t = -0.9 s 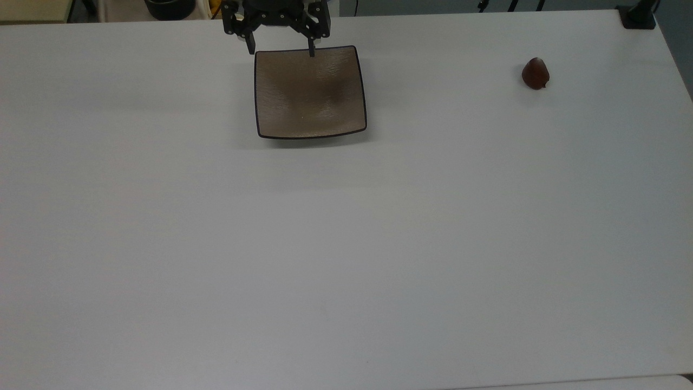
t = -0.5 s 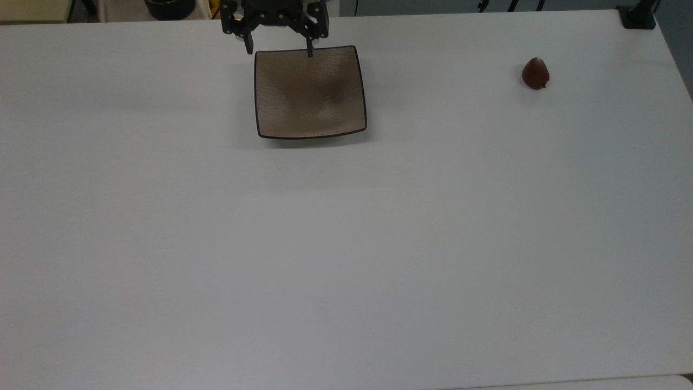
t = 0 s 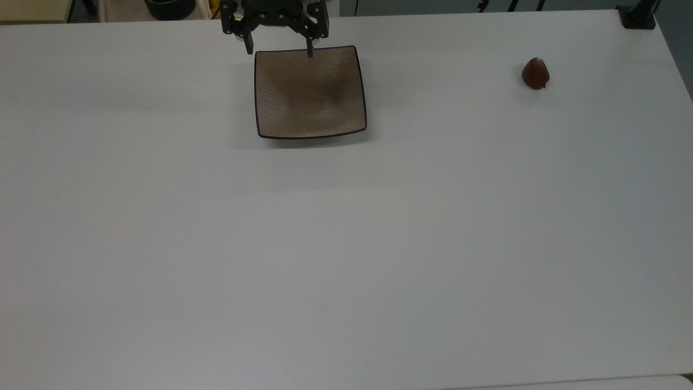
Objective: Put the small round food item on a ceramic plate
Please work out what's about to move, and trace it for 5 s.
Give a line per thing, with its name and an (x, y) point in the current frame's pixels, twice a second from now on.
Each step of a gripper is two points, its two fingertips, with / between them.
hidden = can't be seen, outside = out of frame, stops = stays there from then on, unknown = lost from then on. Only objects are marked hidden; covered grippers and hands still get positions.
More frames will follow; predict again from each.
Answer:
small reddish brown food item: (535, 74) (535, 74) (535, 74) (535, 74) (535, 74) (535, 74) (535, 74) (542, 76) (517, 71) (437, 67) (380, 82)
gripper: (254, 50)/(308, 53) (285, 62)/(338, 61) (355, 71)/(407, 64) (444, 70)/(491, 55) (505, 66)/(547, 49) (518, 77)/(556, 62) (517, 88)/(543, 78) (532, 89)/(540, 86) (506, 80)/(516, 78) (418, 73)/(429, 71) (365, 84)/(380, 83)

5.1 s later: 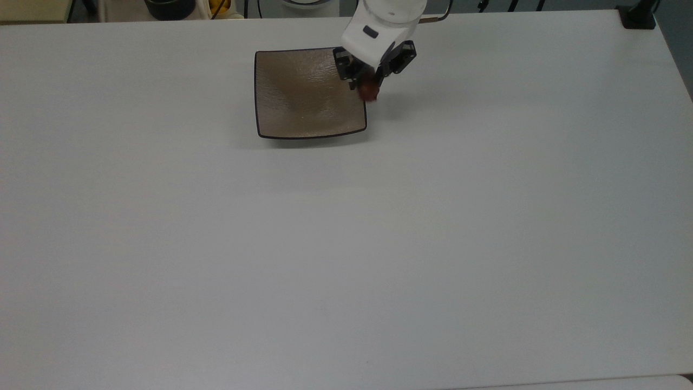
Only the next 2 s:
small reddish brown food item: (368, 86) (313, 93) (307, 93) stops
gripper: (353, 87)/(375, 85) (329, 91)/(363, 89) (316, 70)/(365, 70) (247, 55)/(301, 60) (249, 65)/(303, 68)

